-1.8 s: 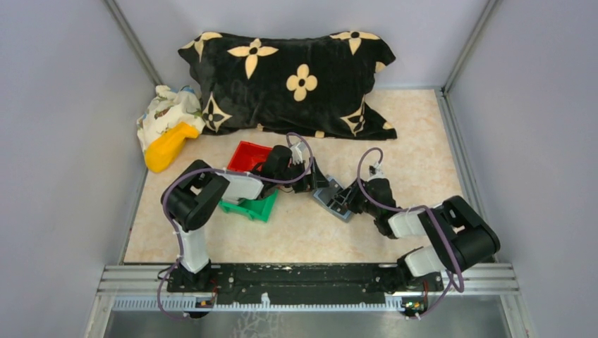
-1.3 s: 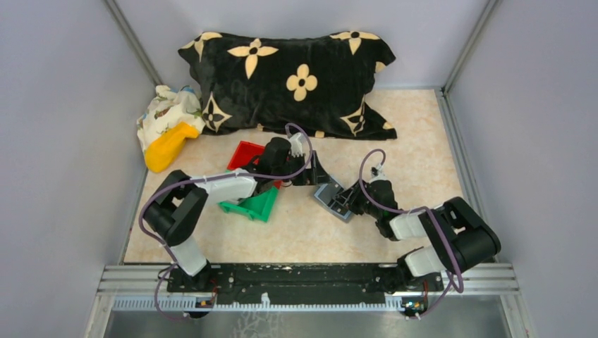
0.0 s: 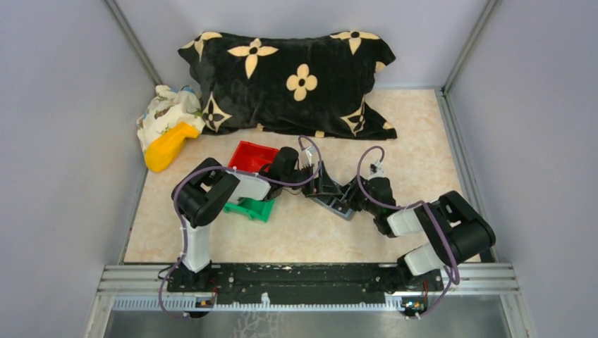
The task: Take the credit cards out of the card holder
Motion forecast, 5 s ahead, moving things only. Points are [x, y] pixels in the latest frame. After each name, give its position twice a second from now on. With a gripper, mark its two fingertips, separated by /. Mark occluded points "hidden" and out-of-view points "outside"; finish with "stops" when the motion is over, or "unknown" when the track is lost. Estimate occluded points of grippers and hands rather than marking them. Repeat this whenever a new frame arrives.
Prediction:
robot's left gripper: [329, 195]/[341, 193] [330, 196]/[341, 193] [330, 197]/[340, 194] [324, 190]/[336, 189] [311, 189]/[326, 187] [314, 190]/[327, 188] [316, 190]/[329, 189] [317, 190]/[330, 188] [313, 189]/[327, 187] stops

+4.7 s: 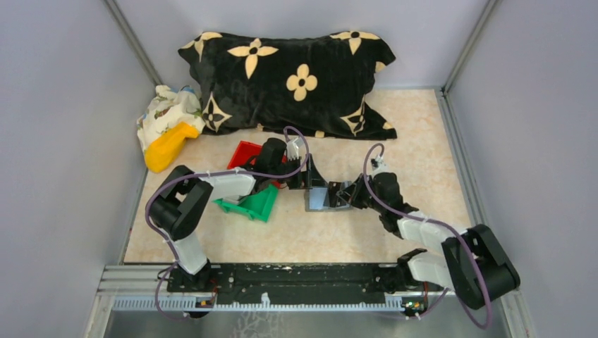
black credit card: [336, 194] [342, 193] [336, 198] [325, 206] [323, 208] [324, 206] [325, 204] [321, 200] [303, 190] [277, 183] hidden
robot's left gripper: [313, 187]/[327, 185] [313, 183]/[326, 182] [315, 179]/[325, 182] [322, 172]/[325, 182] [325, 190]/[324, 197] [323, 200]/[323, 200] [325, 197]/[325, 197] [322, 184]/[324, 193] [273, 160]/[289, 165] [251, 167]/[271, 169] [229, 170]/[252, 169]
robot's right gripper: [338, 193]/[338, 193] [348, 192]/[348, 192] [341, 193]/[341, 193] [331, 204]/[331, 204] [330, 205]/[330, 205] [329, 202]/[329, 202] [329, 203]/[330, 200] [330, 199]/[330, 199] [304, 190]/[304, 190] [271, 183]/[271, 183] [262, 188]/[262, 188]

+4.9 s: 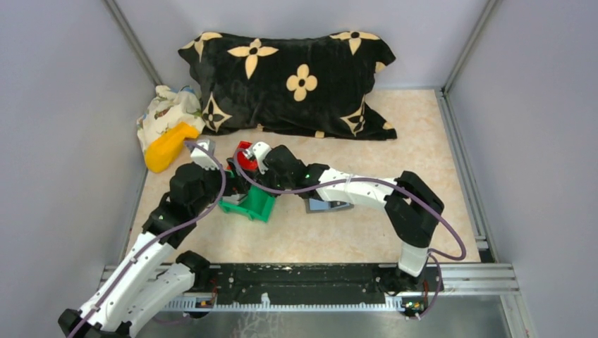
robot's left gripper: [232, 173]/[255, 172] [220, 167]/[244, 164] [216, 169]/[240, 164] [209, 169]/[234, 164] [205, 172]/[230, 166] [203, 173]/[229, 167] [202, 175]/[228, 169] [212, 181]/[237, 178] [217, 179]/[242, 176] [218, 176]/[243, 174] [235, 163]/[257, 165]
robot's right gripper: [263, 187]/[263, 187] [258, 192]/[258, 192] [259, 192]/[259, 192] [255, 193]/[255, 193] [250, 197]/[250, 197] [249, 199]/[249, 199] [247, 205]/[250, 201] [256, 212]/[256, 212] [261, 208]/[261, 208] [261, 206]/[266, 201] [270, 196]/[279, 187]

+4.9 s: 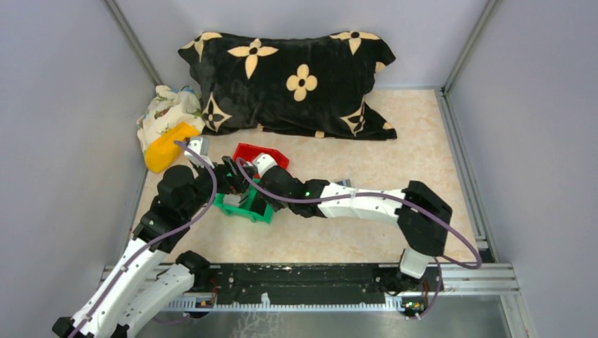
black credit card: [337, 194] [337, 194] [337, 194] [337, 194] [337, 195] [337, 195] [337, 195] [337, 193] [337, 193] [334, 189] [326, 179]
robot's left gripper: [232, 166]/[254, 166] [266, 165]/[283, 167] [303, 179]/[318, 181] [322, 193]/[335, 194] [325, 197]/[337, 196] [327, 199]/[338, 198] [329, 198]/[341, 196] [334, 197]/[338, 196] [335, 198]/[335, 198] [331, 195]/[331, 195] [322, 186]/[322, 186]
robot's right gripper: [268, 198]/[277, 190] [314, 180]/[320, 177] [342, 182]/[342, 182] [343, 197]/[343, 197] [348, 199]/[348, 199] stops

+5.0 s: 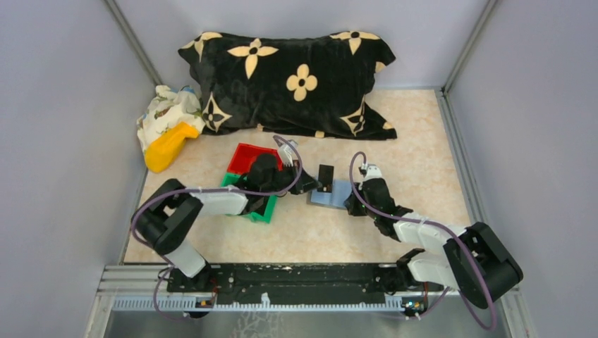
black credit card: [325, 178] [313, 180] [316, 200] [315, 203] [315, 200] [316, 200] [317, 194] [297, 181] [274, 181] [250, 182] [239, 184]
robot's left gripper: [321, 184]/[321, 184] [307, 186]/[307, 186] [308, 205]/[308, 205] [308, 206]/[308, 206] [308, 204]/[308, 204] [309, 204]/[309, 204] [309, 191]/[309, 202] [261, 174]/[271, 180] [236, 177]/[250, 178] [222, 177]/[237, 177] [222, 179]/[238, 179]
robot's right gripper: [345, 202]/[345, 202] [340, 177]/[344, 176] [331, 182]/[337, 174] [327, 191]/[331, 184] [326, 195]/[329, 187] [322, 189]/[324, 185] [324, 184]/[324, 184] [301, 172]/[301, 172] [251, 164]/[251, 164] [228, 175]/[228, 175] [228, 177]/[228, 177]

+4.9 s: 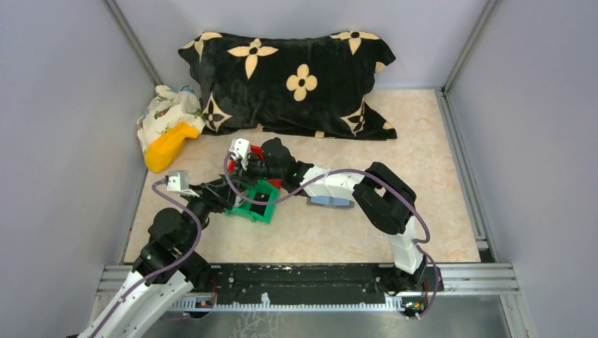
robot's left gripper: [222, 179]/[238, 179] [224, 180]/[240, 179] [226, 180]/[242, 180] [229, 181]/[245, 180] [231, 180]/[249, 180] [266, 184]/[284, 186] [308, 183]/[318, 185] [319, 193]/[322, 193] stops
robot's right gripper: [228, 176]/[228, 176] [229, 183]/[229, 183] [228, 183]/[229, 180] [231, 185]/[232, 181] [239, 172]/[239, 172] [297, 151]/[310, 147] [347, 185]/[352, 185] [346, 199]/[346, 199] [350, 196]/[350, 196] [349, 197]/[349, 197] [335, 192]/[335, 192]

